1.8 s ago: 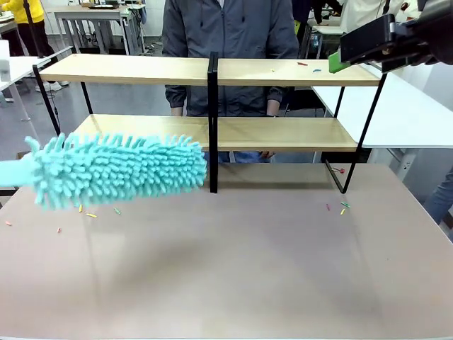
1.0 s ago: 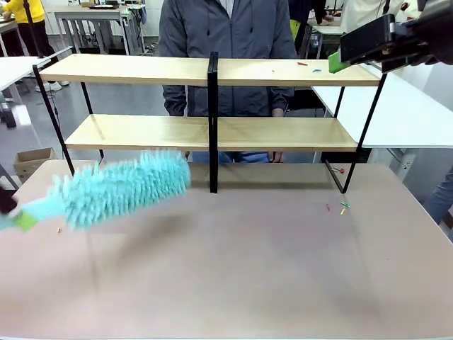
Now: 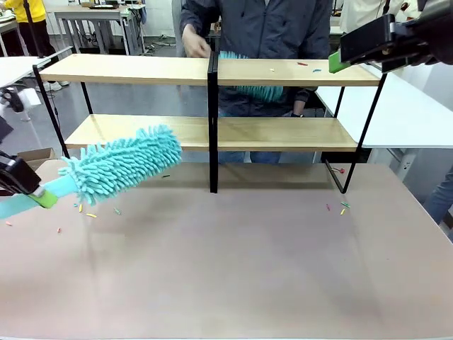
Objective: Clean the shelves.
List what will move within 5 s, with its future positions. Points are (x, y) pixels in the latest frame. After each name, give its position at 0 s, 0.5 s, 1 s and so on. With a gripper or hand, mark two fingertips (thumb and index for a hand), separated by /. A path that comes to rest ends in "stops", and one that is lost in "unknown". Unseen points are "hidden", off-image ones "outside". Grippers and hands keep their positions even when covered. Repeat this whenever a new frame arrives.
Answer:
turquoise microfiber duster: (96, 174) (122, 192) (144, 205) (150, 198) (152, 190) (139, 186) (106, 180) (89, 177) (106, 178) (113, 186) (93, 205)
turquoise microfiber duster: (246, 74) (282, 51) (309, 34) (283, 41) (281, 52) (284, 72) (263, 101) (251, 118) hidden hidden hidden
small red paper scrap: (302, 64) (302, 64) (302, 64) hidden hidden hidden hidden (267, 240) stops
small blue paper scrap: (316, 70) (316, 70) (316, 70) hidden hidden (287, 216) stops
small yellow paper scrap: (273, 70) (273, 70) (273, 70) (273, 70) hidden hidden hidden (232, 204) stops
hand on the left: (210, 54)/(208, 62) (241, 38)/(246, 42) (264, 26)/(274, 28) (235, 28)/(246, 33) (222, 32)/(233, 37) (225, 50)/(235, 55) (227, 84)/(234, 91) (213, 126)/(214, 134) (193, 151)/(189, 159) (191, 150)/(185, 156) (198, 138)/(194, 145)
hand on the right: (290, 136)/(289, 144) (292, 134)/(291, 143) (293, 133)/(293, 142) (292, 134)/(291, 143) (289, 136)/(288, 144) (285, 140)/(285, 148) (281, 145)/(282, 153) (275, 148)/(277, 155) (273, 149)/(276, 158) (277, 149)/(279, 158) (283, 143)/(283, 151)
robot's left gripper: (52, 206)/(50, 205) (94, 211)/(91, 210) (120, 234)/(116, 233) (130, 224)/(127, 224) (141, 219)/(137, 219) (137, 215)/(133, 216) (107, 202)/(102, 203) (89, 194)/(84, 195) (106, 193)/(102, 194) (110, 214)/(105, 215) (52, 234)/(51, 232)

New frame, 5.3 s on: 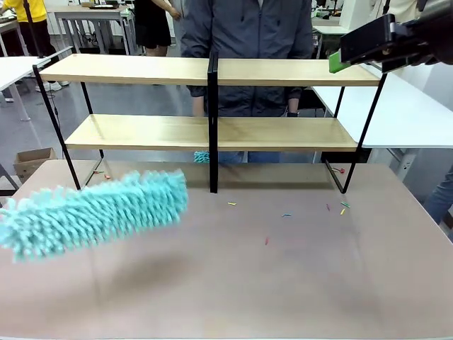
turquoise microfiber duster: (81, 217) (48, 142) (25, 74) (58, 144) (92, 214) (95, 204) (97, 194) (93, 186) (82, 183) (78, 180) (78, 174)
hand on the left: (202, 130)/(199, 138) (212, 130)/(209, 138) (209, 130)/(206, 138) stops
robot's left gripper: outside outside outside outside (34, 240)/(33, 240) (43, 240)/(41, 240) (69, 222)/(67, 222) (72, 208)/(69, 209) (66, 215)/(62, 216) (59, 207)/(55, 209) (67, 190)/(63, 191)

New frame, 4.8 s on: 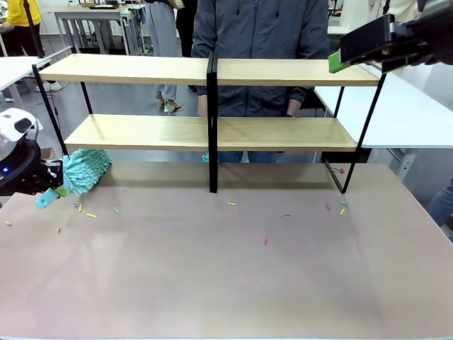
turquoise microfiber duster: (78, 176) (78, 171) (85, 172) (105, 177) (79, 222) (38, 137) hidden hidden hidden hidden hidden
robot's left gripper: (63, 198)/(59, 200) (70, 192)/(65, 193) (78, 190)/(74, 191) (84, 199)/(80, 199) outside outside outside outside outside outside outside

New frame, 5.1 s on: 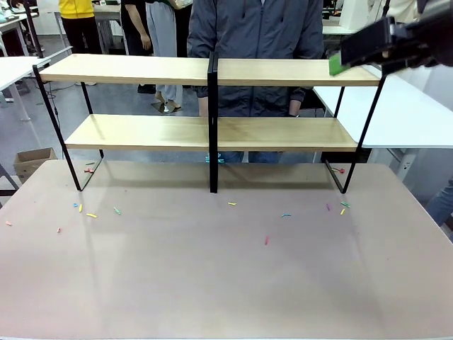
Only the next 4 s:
turquoise microfiber duster: hidden (67, 182) (93, 213) (116, 211) (140, 223) (154, 240) (154, 249) stops
robot's left gripper: outside outside (17, 266)/(22, 263) (34, 245)/(37, 242) (91, 234)/(93, 231) (81, 244)/(91, 224) (47, 220)/(60, 208) (23, 138)/(44, 158) (17, 127)/(40, 152)
robot's right gripper: (380, 73)/(334, 69) (418, 140)/(398, 108) (415, 164)/(398, 130) (368, 202)/(352, 171) (354, 231)/(339, 201) (357, 225)/(341, 196) (360, 198)/(356, 158) (374, 164)/(382, 119) (372, 166)/(381, 122)

